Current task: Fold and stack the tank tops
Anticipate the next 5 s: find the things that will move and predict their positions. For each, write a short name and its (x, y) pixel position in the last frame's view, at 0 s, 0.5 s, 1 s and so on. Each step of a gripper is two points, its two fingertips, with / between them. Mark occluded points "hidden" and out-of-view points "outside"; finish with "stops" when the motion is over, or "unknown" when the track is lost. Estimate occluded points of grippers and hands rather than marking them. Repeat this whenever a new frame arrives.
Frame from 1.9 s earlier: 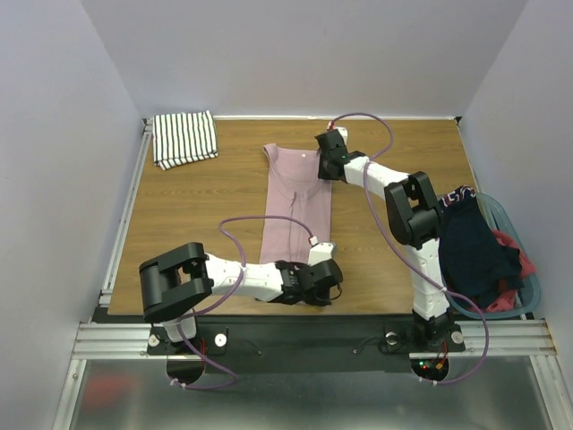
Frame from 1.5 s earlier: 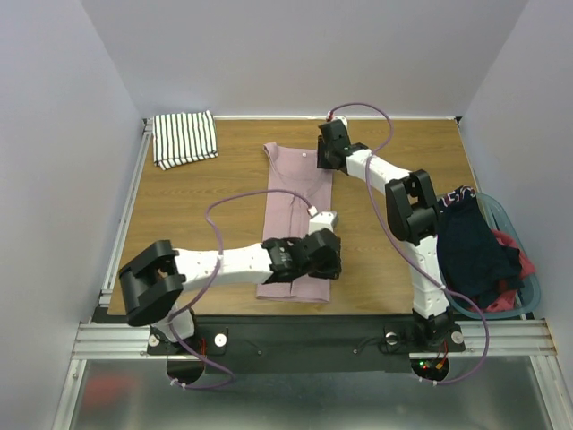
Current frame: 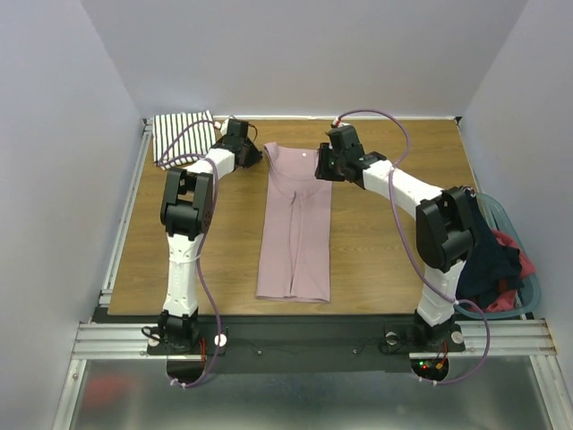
pink tank top: (296, 225) (296, 225) (296, 225) (296, 225) (295, 217) (297, 206) stops
robot's left gripper: (258, 159)/(262, 156) (266, 148)/(269, 145) (280, 144)/(283, 141) (288, 152)/(291, 149) (286, 143)/(294, 137) (281, 133)/(293, 123) (276, 110)/(289, 100) (282, 225)/(296, 218) (254, 263)/(269, 253) (257, 267)/(271, 258) (265, 266)/(270, 263)
robot's right gripper: (316, 173)/(326, 174) (316, 171)/(326, 172) (316, 171)/(326, 172) (317, 171)/(327, 172) (315, 182)/(324, 183) (312, 164)/(321, 165) (312, 159)/(327, 160) (329, 230)/(344, 231) (331, 269)/(345, 272) (325, 265)/(338, 269) (324, 266)/(330, 268)

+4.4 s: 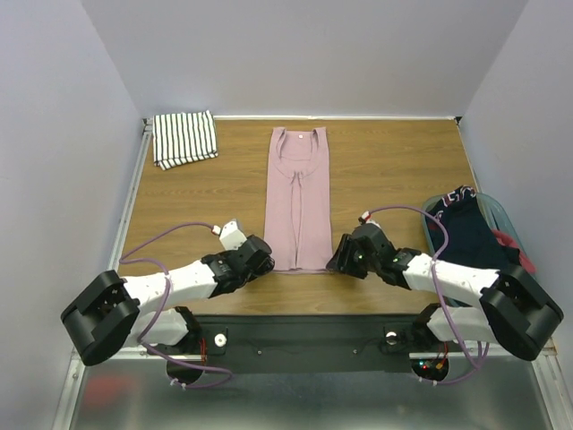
pink tank top: (298, 202) (298, 202) (298, 214) (296, 232) (295, 240) (293, 231) (292, 223) (292, 217) (291, 212) (290, 207) (289, 205)
robot's left gripper: (254, 268)/(269, 259) (263, 266)/(271, 261) (274, 271)/(274, 271) (281, 305)/(281, 305) (281, 312)/(281, 312) (275, 286)/(275, 286) (274, 259)/(274, 259) (268, 233)/(268, 233) (265, 215)/(265, 215) (260, 210)/(260, 210) (254, 206)/(264, 202)
robot's right gripper: (327, 266)/(340, 269) (322, 265)/(332, 268) (327, 269)/(327, 269) (340, 295)/(340, 295) (338, 288)/(338, 288) (330, 271)/(330, 271) (321, 249)/(321, 249) (325, 224)/(325, 224) (317, 206)/(317, 206) (314, 202)/(314, 202) (305, 199)/(318, 199)

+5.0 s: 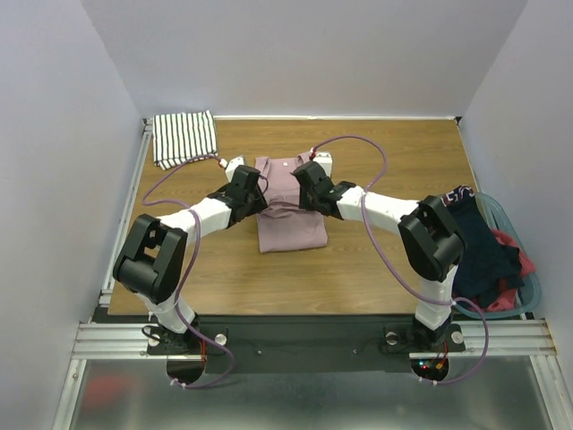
pink tank top: (289, 205) (289, 205) (289, 205) (297, 198) (297, 198) (297, 198) (298, 197) (297, 198) (300, 201) stops
robot's left gripper: (254, 206)/(264, 202) (254, 188)/(262, 184) (270, 208)/(270, 208) (268, 197)/(269, 197) (265, 194)/(266, 194) (283, 231)/(283, 230) (283, 231)/(283, 231) (282, 232)/(282, 232) (275, 240)/(275, 240) (263, 239)/(274, 233) (251, 256)/(265, 248)
robot's right gripper: (305, 199)/(318, 199) (303, 189)/(319, 190) (302, 200)/(312, 200) (310, 194)/(321, 194) (305, 184)/(314, 185) (295, 200)/(303, 200) (292, 197)/(308, 198) (293, 190)/(309, 190) (298, 195)/(315, 194) (298, 187)/(322, 186) (336, 235)/(353, 237)

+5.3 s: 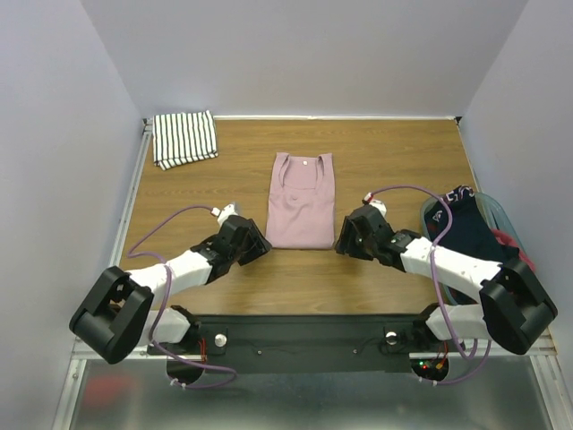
pink tank top: (302, 202) (302, 202) (302, 202) (302, 202) (302, 202) (302, 202) (297, 210) (299, 235) (301, 243) (300, 231) (299, 218)
robot's left gripper: (256, 252)/(270, 245) (260, 247)/(271, 240) (262, 245)/(272, 238) (265, 244)/(273, 238) (261, 247)/(274, 238) (268, 246)/(276, 240) (271, 250)/(271, 250) (276, 281)/(276, 281) (280, 277)/(280, 277) (270, 242)/(270, 242) (271, 216)/(271, 216)
robot's right gripper: (335, 246)/(352, 250) (332, 251)/(344, 258) (328, 246)/(339, 253) (327, 242)/(334, 248) (331, 245)/(331, 245) (331, 245)/(331, 245) (332, 248)/(332, 248) (324, 277)/(324, 277) (326, 272)/(326, 272) (324, 248)/(324, 248) (335, 225)/(335, 225)

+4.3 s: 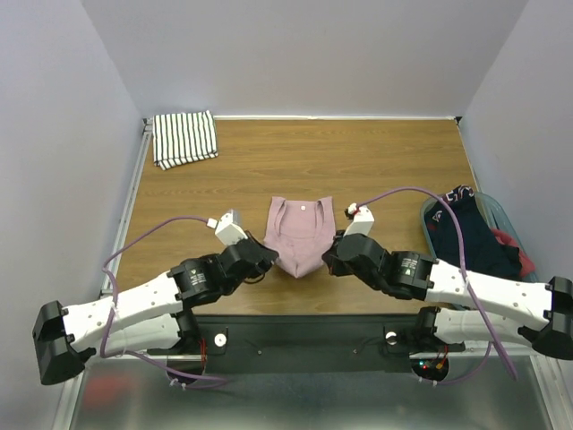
pink tank top: (300, 235) (300, 222) (299, 210) (299, 201) (296, 201) (296, 200) (296, 202) (289, 218) (290, 218) (294, 220) (295, 220)
robot's left gripper: (275, 253)/(275, 253) (272, 226)/(272, 226) (272, 188)/(272, 188) (286, 175)/(286, 175) (276, 165)/(287, 158) (272, 168)/(272, 168) (276, 193)/(276, 193) (273, 181)/(278, 179) (256, 188)/(267, 181) (261, 228)/(274, 221) (268, 223)/(279, 216)
robot's right gripper: (324, 254)/(324, 254) (333, 234)/(333, 234) (334, 200)/(334, 200) (335, 188)/(335, 188) (334, 186)/(351, 191) (313, 194)/(328, 195) (310, 214)/(323, 215) (292, 233)/(307, 235) (296, 200)/(309, 202) (310, 232)/(322, 233) (309, 232)/(322, 233)

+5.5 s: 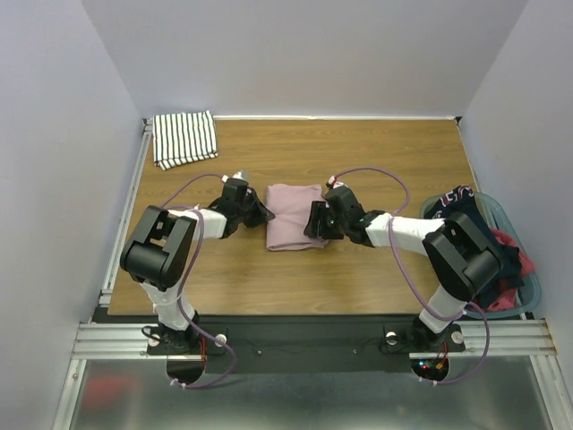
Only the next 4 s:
pink tank top: (295, 217) (269, 181) (246, 153) (230, 140) (220, 136) (212, 134) (187, 129) (181, 130) (181, 131)
robot's left gripper: (272, 216)/(272, 216) (248, 177)/(248, 177) (227, 135)/(227, 135) (211, 125)/(211, 125) (202, 117)/(202, 117) (197, 110)/(197, 110) (163, 110)/(166, 109) (160, 136)/(174, 127) (180, 107)/(196, 96)
robot's right gripper: (306, 232)/(322, 233) (303, 217)/(325, 217) (309, 223)/(331, 222) (307, 229)/(329, 227) (307, 232)/(328, 231) (307, 233)/(328, 231) (307, 233)/(328, 232) (307, 233)/(328, 232) (310, 222)/(333, 221)

